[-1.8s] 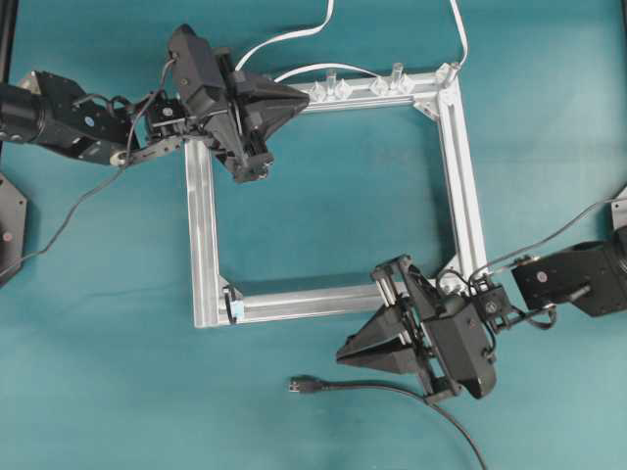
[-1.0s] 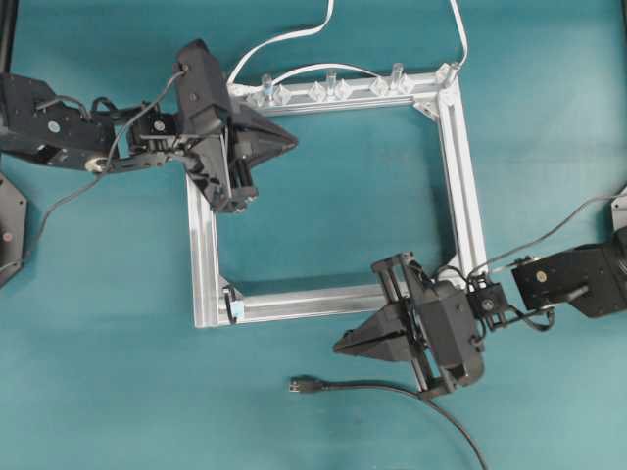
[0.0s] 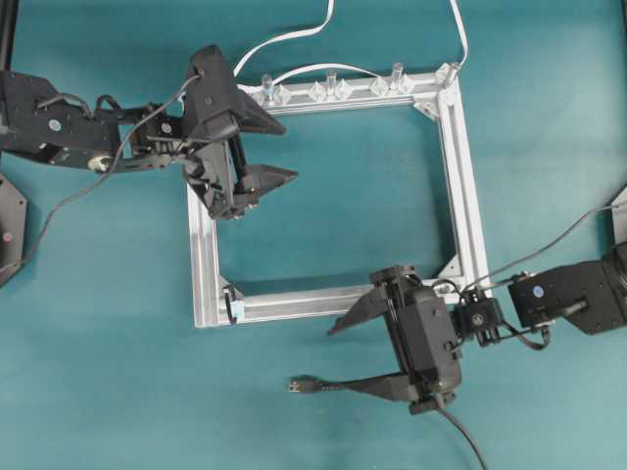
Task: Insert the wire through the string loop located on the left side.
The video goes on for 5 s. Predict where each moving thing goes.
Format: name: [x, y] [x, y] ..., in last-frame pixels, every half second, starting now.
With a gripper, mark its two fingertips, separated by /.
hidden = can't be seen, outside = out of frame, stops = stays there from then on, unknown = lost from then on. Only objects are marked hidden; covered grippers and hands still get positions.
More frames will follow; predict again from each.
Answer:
black USB cable: [394, 390] [394, 390] [394, 390] [394, 390] [395, 389] [398, 388] [402, 386] [409, 383] [415, 379] [419, 369] [418, 349]
robot's left gripper: [282, 125]/[298, 182] [281, 138]/[294, 196] [269, 144]/[282, 201] [266, 146]/[279, 203] stops
robot's right gripper: [347, 393]/[332, 333] [336, 408]/[325, 350] [330, 413]/[322, 356] [330, 408]/[324, 360] [333, 406]/[329, 377] [350, 403]/[349, 390] [347, 404]/[345, 392] [350, 398]/[348, 386] [345, 391]/[343, 378] [339, 388]/[337, 376] [325, 354]/[323, 342]

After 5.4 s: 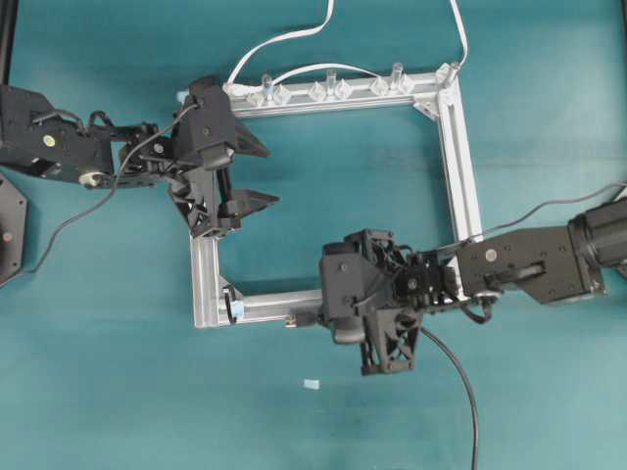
black USB cable: [421, 331] [417, 321] [415, 317] [414, 315] [414, 315] [407, 314] [387, 316] [369, 318] [356, 316] stops
robot's left gripper: [267, 148]/[277, 205] [267, 148]/[277, 205] [267, 148]/[278, 205] [267, 148]/[278, 205] [254, 146]/[265, 205] [209, 163]/[215, 224] [191, 164]/[196, 226] [167, 166]/[171, 228] [143, 171]/[145, 234] [136, 174]/[138, 237] [147, 217]/[138, 282]
robot's right gripper: [321, 328]/[320, 316] [315, 316]/[315, 304] [313, 311]/[313, 299] [312, 309]/[312, 297] [311, 309]/[311, 297] [303, 308]/[303, 296] [280, 311]/[280, 299] [257, 314]/[257, 302] [235, 306]/[235, 294] stops

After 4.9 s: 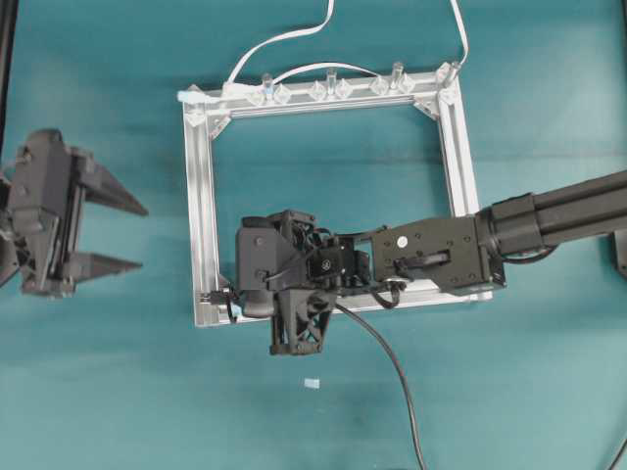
robot's left gripper: [144, 206]/[137, 271] [153, 272]/[138, 334] [160, 274]/[145, 337] [169, 263]/[157, 326] [197, 263]/[189, 325] [223, 272]/[217, 332] [223, 292]/[221, 311] stops
robot's right gripper: [234, 307]/[235, 295] [233, 307]/[234, 295] [233, 307]/[233, 295] [233, 307]/[233, 295] [232, 307]/[233, 295] [233, 306]/[234, 294] [233, 307]/[234, 295] [234, 308]/[234, 296] [234, 309]/[234, 297] [243, 336]/[244, 272] [243, 337]/[244, 272]

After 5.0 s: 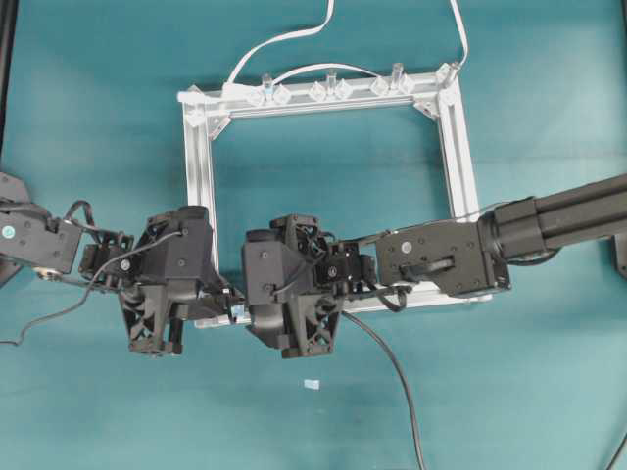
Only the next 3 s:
black USB cable: [356, 319] [345, 322] [343, 349] [343, 380] [350, 411] [353, 419] [354, 419]
robot's left gripper: [227, 294]/[225, 313] [205, 290]/[204, 310] [168, 300]/[166, 319] [137, 300]/[135, 319] [121, 295]/[118, 314] [113, 287]/[109, 318] [114, 273]/[108, 333]

